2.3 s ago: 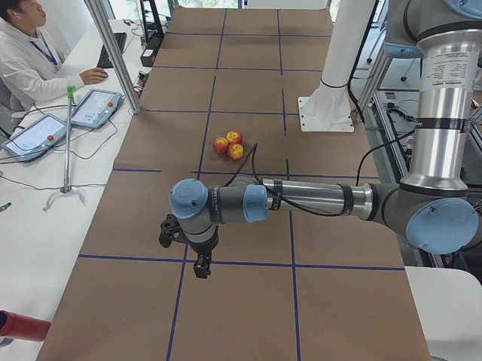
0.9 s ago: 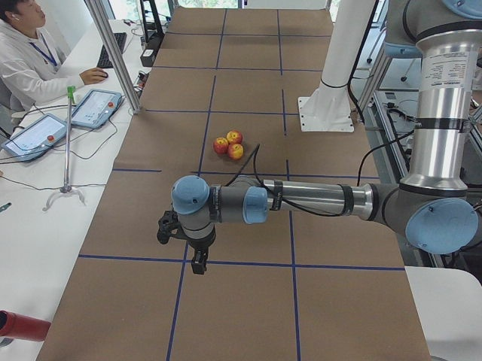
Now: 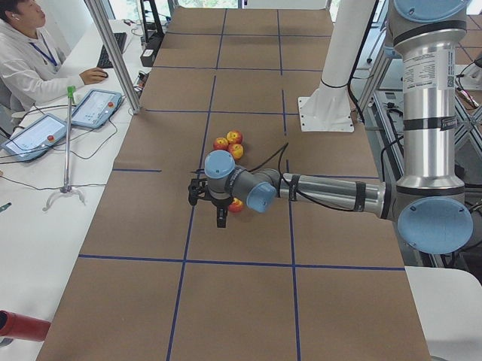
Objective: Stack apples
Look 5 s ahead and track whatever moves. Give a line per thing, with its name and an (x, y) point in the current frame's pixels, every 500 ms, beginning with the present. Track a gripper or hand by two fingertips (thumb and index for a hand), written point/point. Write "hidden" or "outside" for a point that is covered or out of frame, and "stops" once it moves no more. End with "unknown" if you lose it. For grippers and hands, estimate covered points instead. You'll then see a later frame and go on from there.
red-yellow apple: (235, 204) (235, 204) (235, 204) (235, 204) (235, 204) (235, 204) (235, 199) (235, 194) (235, 179) (235, 156) (235, 133)
robot's left gripper: (223, 224)/(225, 202) (237, 212)/(237, 192) (235, 204)/(235, 185) (232, 205)/(232, 187) (233, 210)/(234, 192) (232, 212)/(233, 195) (232, 215)/(233, 199) (233, 210)/(233, 197) (229, 184)/(228, 171) (226, 151)/(224, 139) (234, 142)/(233, 131)

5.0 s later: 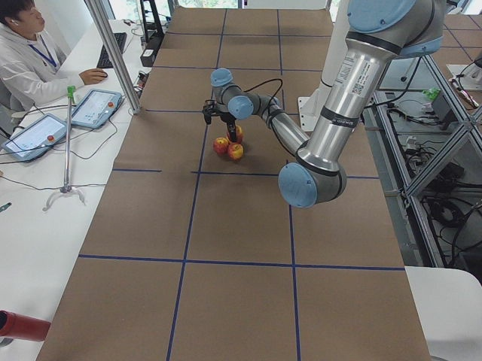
robot's left gripper: (234, 142)/(233, 131) (234, 142)/(232, 132) (233, 143)/(231, 132) (232, 143)/(231, 133) (232, 143)/(230, 133) (232, 144)/(230, 133) (231, 144)/(229, 134) (230, 144)/(228, 131) (223, 137)/(221, 123) (207, 154)/(210, 138) (201, 208)/(210, 188)

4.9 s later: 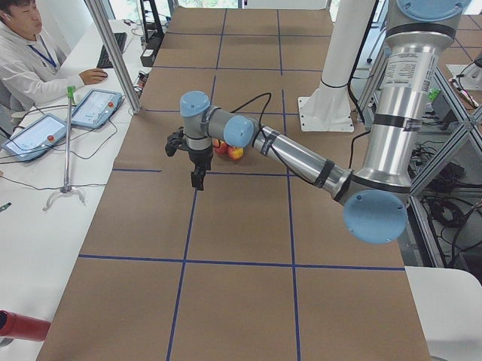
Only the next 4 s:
person's hand: (102, 71)/(108, 74) (99, 71)/(104, 71) (97, 70)/(100, 68) (94, 71)/(96, 67) (84, 77)/(85, 80) (75, 83)/(75, 94) stops
robot's left gripper: (201, 190)/(208, 171) (205, 261)/(217, 237) (209, 281)/(221, 254) (207, 280)/(220, 253) (213, 283)/(222, 255) (217, 280)/(222, 252) (216, 279)/(220, 251) (214, 277)/(219, 249) (211, 274)/(217, 246)

